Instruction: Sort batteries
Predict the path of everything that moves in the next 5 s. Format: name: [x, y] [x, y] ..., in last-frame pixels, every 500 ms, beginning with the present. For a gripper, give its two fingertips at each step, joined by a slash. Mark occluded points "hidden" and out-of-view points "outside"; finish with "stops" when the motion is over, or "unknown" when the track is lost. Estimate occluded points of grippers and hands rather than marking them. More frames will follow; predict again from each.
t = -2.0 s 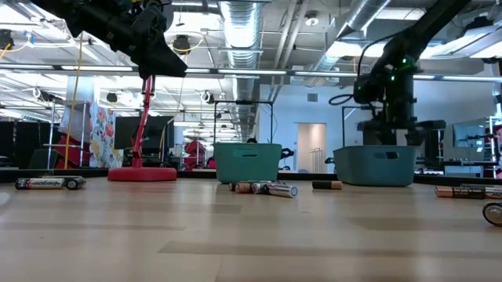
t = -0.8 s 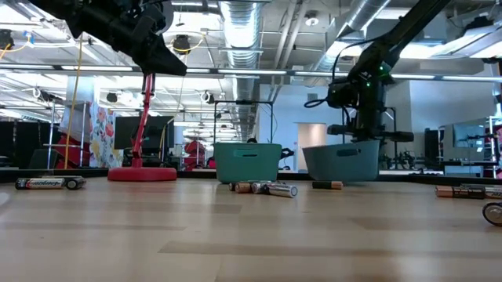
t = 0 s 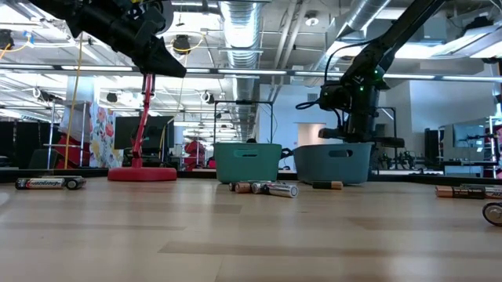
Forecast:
robot's left gripper: [185, 74]/[186, 71] [185, 74]/[186, 71] [186, 73]/[186, 72] [195, 53]/[194, 50] [192, 20]/[192, 10] [176, 31]/[176, 18] [87, 98]/[87, 95] [72, 129]/[64, 129] [54, 163]/[47, 163] [45, 184]/[38, 184] [36, 189]/[33, 189]
robot's right gripper: [353, 175]/[354, 175] [349, 174]/[357, 175] [349, 129]/[358, 133] [388, 80]/[397, 86] [432, 65]/[440, 72] [434, 78]/[441, 85] [441, 89]/[446, 96] [437, 90]/[442, 97] [432, 88]/[437, 95] stops

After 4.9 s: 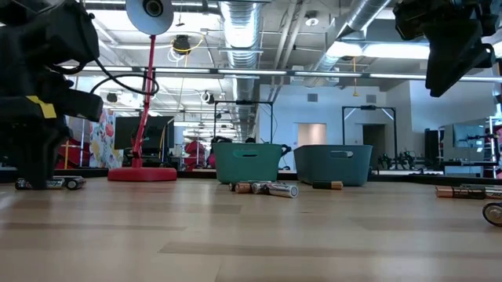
silver Energizer battery: [40, 183] [36, 184] [102, 134] [155, 93] hidden hidden hidden hidden hidden hidden hidden
robot's left gripper: [39, 188]/[34, 189] [34, 185]/[32, 184] [90, 132]/[89, 129] [188, 98]/[189, 96] [241, 119]/[241, 119] [248, 150]/[248, 149] [248, 150]/[248, 149] [249, 150]/[250, 149] [247, 136]/[248, 135] [242, 131]/[244, 129] [243, 96]/[244, 92]
robot's right gripper: [432, 88]/[437, 95] [432, 88]/[437, 95] [432, 89]/[437, 96] [425, 104]/[432, 110] [380, 103]/[388, 113] [376, 117]/[385, 126] [375, 117]/[384, 126] [370, 118]/[380, 127] [363, 112]/[377, 123] [441, 129]/[453, 131] [471, 154]/[477, 152]

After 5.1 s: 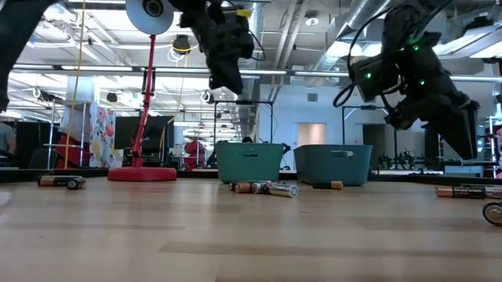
black and copper battery: [486, 188] [486, 188] [486, 188] [486, 188] [479, 180] [466, 166] [453, 153] hidden hidden hidden hidden
robot's left gripper: [238, 93]/[239, 88] [214, 84]/[215, 79] [211, 82]/[212, 77] [211, 82]/[212, 78] [212, 82]/[214, 77] [216, 81]/[218, 77] [223, 80]/[224, 77] [213, 77]/[213, 73] [209, 68]/[209, 64] [205, 76]/[206, 72] [205, 77]/[206, 73]
robot's right gripper: [474, 158]/[479, 156] [471, 173]/[475, 171] [473, 173]/[477, 169] [495, 185]/[500, 180] [483, 198]/[487, 196] [484, 190]/[484, 189] [450, 152]/[451, 152] [357, 89]/[358, 90] [326, 145]/[327, 145] [326, 164]/[333, 165] [344, 135]/[351, 137]

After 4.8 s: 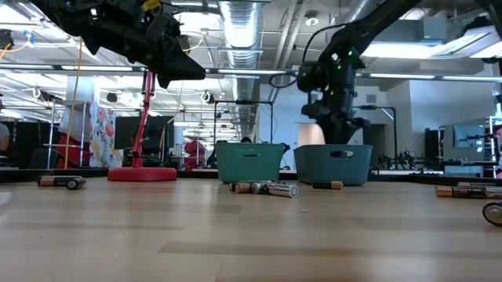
black and copper battery: [475, 186] [473, 186] [471, 186] [470, 185] [470, 185] [470, 186] [459, 181] [406, 159] [353, 136] [321, 123] hidden
robot's right gripper: [329, 153]/[337, 154] [394, 126]/[401, 127] [447, 154]/[456, 153] [436, 168]/[452, 163] [465, 178]/[475, 173] [471, 190]/[478, 186] [478, 186]/[480, 185] [469, 155]/[471, 154] [358, 114]/[361, 115] [319, 146]/[321, 146] [319, 161]/[326, 162]

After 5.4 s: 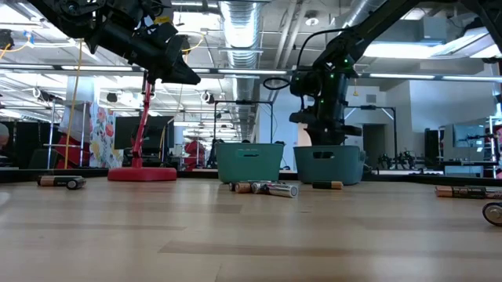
robot's right gripper: [314, 160]/[323, 162] [300, 138]/[308, 142] [303, 141]/[309, 144] [319, 150]/[319, 151] [310, 135]/[310, 135] [307, 128]/[310, 130] [302, 131]/[307, 134] [316, 148]/[320, 149] [327, 167]/[327, 167] [345, 159]/[345, 159] [346, 159]/[344, 159]

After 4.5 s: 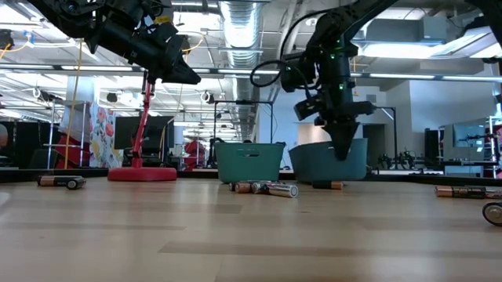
robot's left gripper: [199, 81]/[201, 79] [199, 81]/[201, 79] [199, 81]/[201, 79] [198, 85]/[200, 83] [184, 80]/[187, 79] [100, 99]/[102, 99] [74, 134]/[75, 134] [74, 146]/[77, 146] [75, 155]/[75, 156] [70, 167]/[70, 168] [63, 166]/[62, 167]
robot's right gripper: [345, 159]/[345, 159] [346, 159]/[344, 159] [346, 157]/[344, 157] [362, 113]/[362, 114] [386, 108]/[390, 112] [419, 121]/[422, 127] [392, 106]/[394, 114] [380, 107]/[383, 114] [371, 107]/[374, 114] [367, 102]/[370, 109] [367, 102]/[370, 109]

